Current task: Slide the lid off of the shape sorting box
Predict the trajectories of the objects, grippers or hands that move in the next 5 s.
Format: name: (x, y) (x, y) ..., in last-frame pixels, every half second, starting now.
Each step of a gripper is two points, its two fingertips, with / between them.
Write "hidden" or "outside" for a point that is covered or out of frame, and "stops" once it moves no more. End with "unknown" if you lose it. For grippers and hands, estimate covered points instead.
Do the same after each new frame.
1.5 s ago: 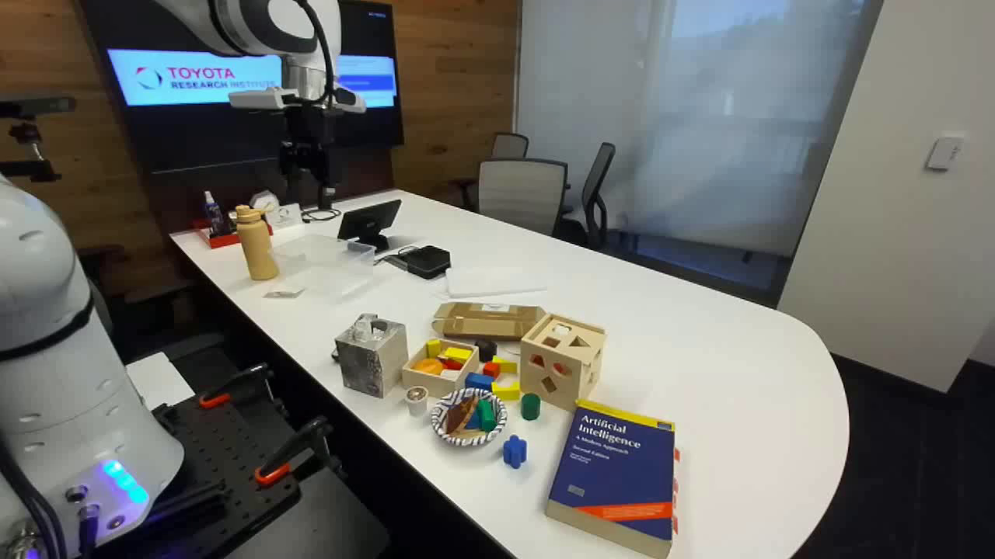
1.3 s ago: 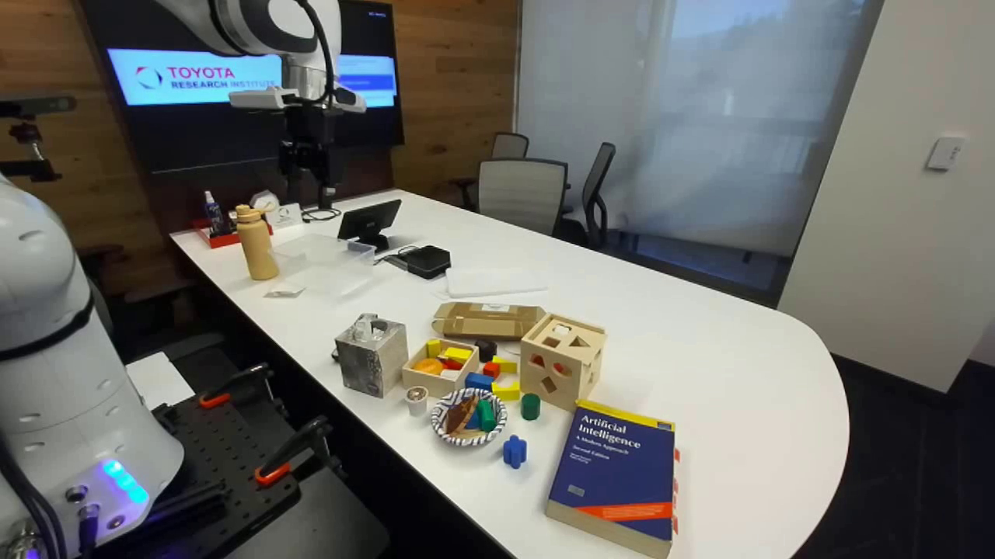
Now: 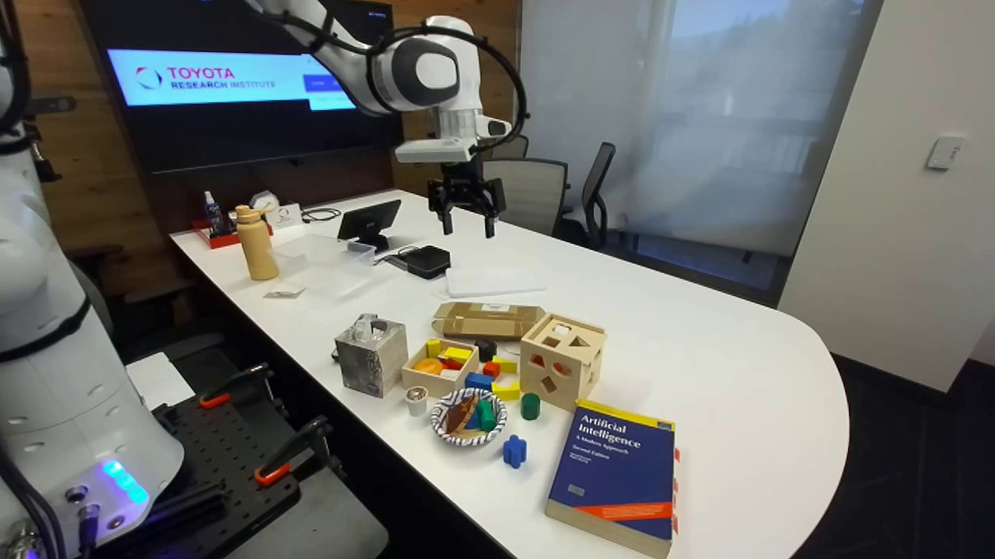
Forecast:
gripper: (488, 235)/(449, 233) (532, 271)/(492, 266) (539, 277)/(500, 272) (548, 288)/(509, 283) (574, 307)/(535, 301) (581, 322)/(544, 314) (586, 331)/(549, 323) (589, 337)/(553, 328) (592, 337)/(555, 328) (596, 340)/(559, 330) (600, 343)/(564, 332)

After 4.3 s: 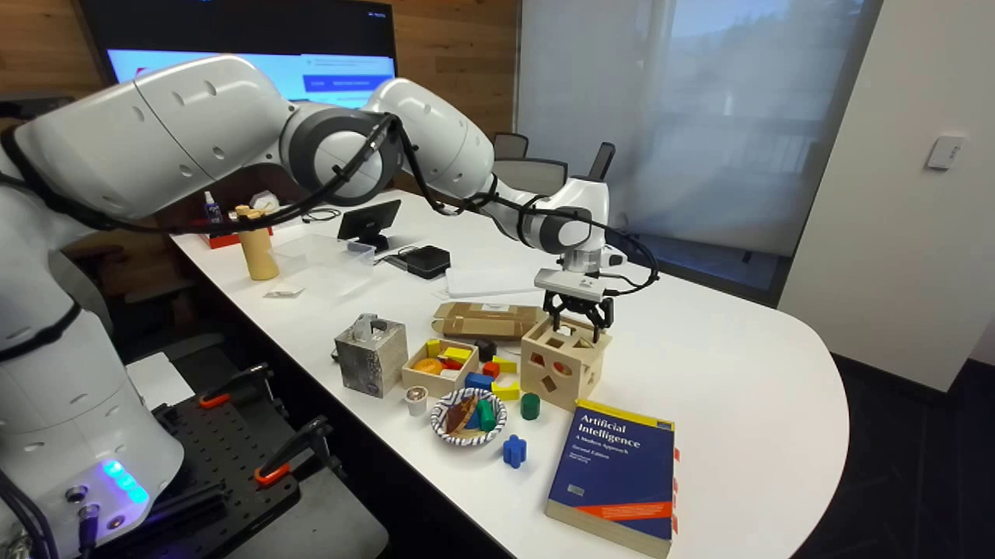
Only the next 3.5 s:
wooden lid with shape cutouts: (571, 339) (575, 340) (579, 342) (584, 344) (588, 346) stops
gripper: (595, 339)/(558, 330) (599, 342)/(562, 332) (604, 344)/(567, 334) (609, 346)/(572, 335) (618, 353)/(580, 340) (622, 355)/(585, 341) (626, 348)/(588, 334) (619, 317)/(582, 303)

